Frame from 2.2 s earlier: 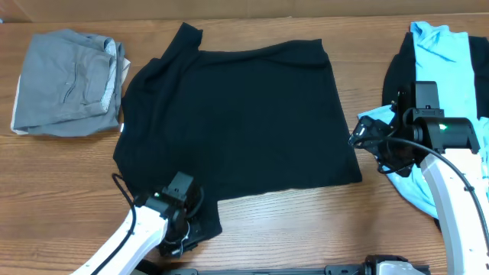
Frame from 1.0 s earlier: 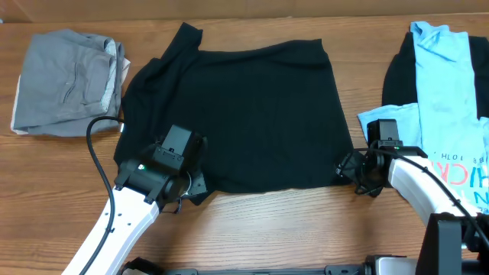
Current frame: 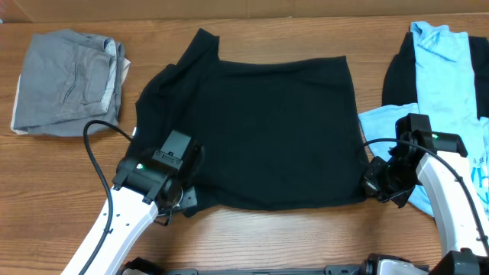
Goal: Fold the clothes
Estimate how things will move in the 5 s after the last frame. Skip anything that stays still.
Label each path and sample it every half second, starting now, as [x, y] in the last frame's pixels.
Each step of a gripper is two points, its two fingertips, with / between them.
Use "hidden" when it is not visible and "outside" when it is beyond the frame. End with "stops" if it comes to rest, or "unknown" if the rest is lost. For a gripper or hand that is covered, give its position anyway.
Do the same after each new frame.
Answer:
black t-shirt: [246, 136] [246, 120] [246, 113] stops
robot's left gripper: [174, 202]/[174, 202] [158, 170]/[158, 170] [161, 134]/[161, 134] [164, 123]/[164, 123] [150, 126]/[169, 115] [138, 106]/[176, 95] [147, 66]/[191, 63] [153, 23]/[197, 22] [179, 19]/[213, 19] [169, 44]/[199, 43] [184, 43]/[203, 43]
robot's right gripper: [366, 195]/[366, 195] [366, 160]/[366, 160] [362, 129]/[362, 129] [346, 124]/[346, 124] [340, 117]/[352, 125] [341, 102]/[364, 115] [337, 97]/[360, 110] [356, 39]/[387, 48] [336, 58]/[369, 64] stops

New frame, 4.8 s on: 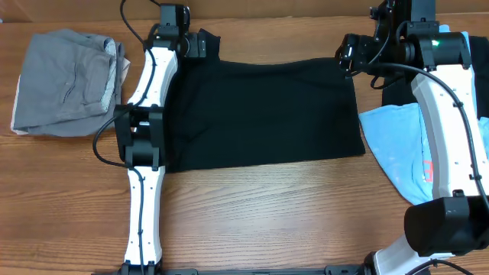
black t-shirt: [244, 113] [244, 113] [244, 112] [245, 110] [245, 110] [245, 110] [245, 110] [244, 111] [244, 123] [244, 128] [244, 131]
robot's left gripper: [175, 44]/[202, 43] [196, 44]/[197, 44] [191, 35]/[191, 35] [190, 29]/[190, 29] [192, 31]/[192, 31] [192, 33]/[192, 33] [191, 32]/[192, 32] [187, 43]/[187, 43] [173, 77]/[173, 77] [174, 102]/[174, 102] [163, 139]/[176, 140]
robot's right gripper: [336, 60]/[369, 65] [337, 60]/[368, 65] [339, 51]/[367, 55] [326, 42]/[349, 44] [323, 58]/[343, 61] [328, 54]/[346, 57] [338, 57]/[338, 57] [351, 59]/[351, 59] [355, 83]/[355, 83] [350, 101]/[350, 101] [345, 111]/[354, 114]

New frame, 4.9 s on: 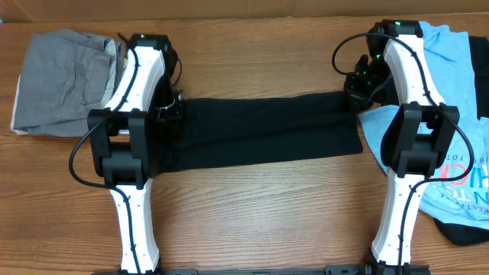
black t-shirt: [244, 131] [244, 131] [244, 131] [244, 131] [244, 131] [244, 131] [244, 131] [247, 131] [265, 132] [264, 130] [254, 131]
robot's left gripper: [165, 138]/[176, 138] [143, 110]/[176, 111] [134, 42]/[175, 39] [129, 31]/[173, 25] [133, 42]/[176, 36] [132, 46]/[175, 40] [131, 45]/[174, 39] [128, 45]/[171, 40] [126, 44]/[170, 39] stops
robot's right gripper: [348, 113]/[350, 113] [340, 99]/[361, 105] [357, 67]/[385, 74] [354, 94]/[381, 101] [341, 118]/[366, 124] [341, 120]/[365, 125] [342, 125]/[359, 129] [352, 133]/[352, 133] [388, 104]/[388, 104] [331, 100]/[331, 100] [294, 111]/[294, 111]

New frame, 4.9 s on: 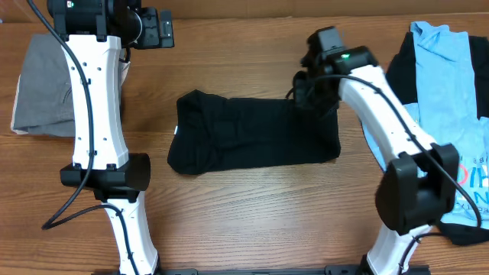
black t-shirt: [254, 131] [251, 132] [251, 132] [251, 132] [251, 132] [251, 132] [251, 132] [252, 132] [256, 133] [244, 130] [230, 123]
robot's left gripper: [125, 40]/[169, 36] [125, 40]/[169, 36] [127, 45]/[170, 40] [133, 53]/[174, 49] [132, 59]/[173, 54] [145, 103]/[180, 100] [166, 124]/[195, 123] [181, 122]/[206, 119] [209, 132]/[219, 130] [197, 126]/[198, 126] [192, 110]/[193, 110]
robot's right gripper: [303, 108]/[303, 108] [263, 125]/[283, 123] [276, 127]/[293, 126] [285, 152]/[285, 152] [271, 138]/[272, 138] [297, 117]/[320, 120] [308, 114]/[331, 118] [309, 115]/[332, 119] [309, 116]/[332, 119] [314, 121]/[314, 121] [301, 135]/[301, 135]

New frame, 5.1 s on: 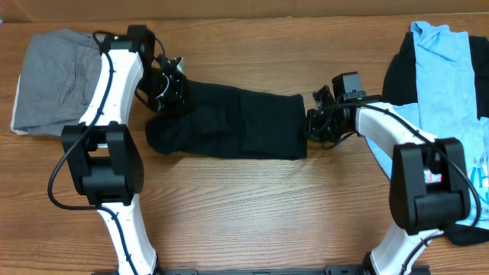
black t-shirt: [229, 122] [251, 118] [267, 122] [268, 124] [267, 127] [267, 127] [267, 127] [269, 125] [271, 123] [272, 123] [264, 120]
robot's left gripper: [193, 107]/[194, 107] [239, 98]/[246, 98] [282, 101]/[293, 104] [285, 81]/[305, 85] [190, 25]/[223, 21] [178, 26]/[214, 23] [176, 26]/[213, 23] [175, 26]/[213, 23] [175, 29]/[214, 27] [222, 88]/[254, 95] [238, 120]/[266, 132]
robot's right gripper: [299, 136]/[299, 136] [297, 139]/[297, 139] [305, 135]/[305, 135] [370, 74]/[376, 77] [301, 102]/[321, 104] [291, 114]/[303, 116] [295, 111]/[304, 113] [310, 89]/[320, 90] [308, 90]/[341, 96] [361, 67]/[394, 84] [360, 68]/[393, 85]

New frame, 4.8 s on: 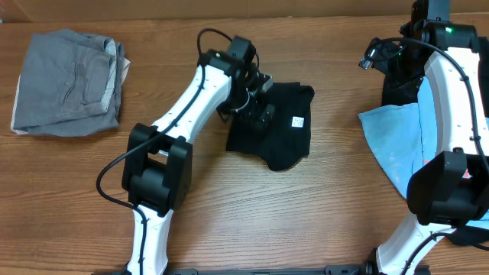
black t-shirt: [272, 123] [252, 116] [232, 109] [216, 103] [216, 103] [216, 103] [215, 103] [208, 97] [158, 66] [66, 51] hidden
robot's left gripper: [241, 114]/[270, 125] [228, 116]/[256, 130] [171, 89]/[201, 104] [212, 78]/[242, 97] [225, 101]/[252, 117] [227, 109]/[252, 126] [229, 111]/[239, 118] [224, 117]/[224, 117] [187, 34]/[189, 34] [60, 27]/[62, 27] outside

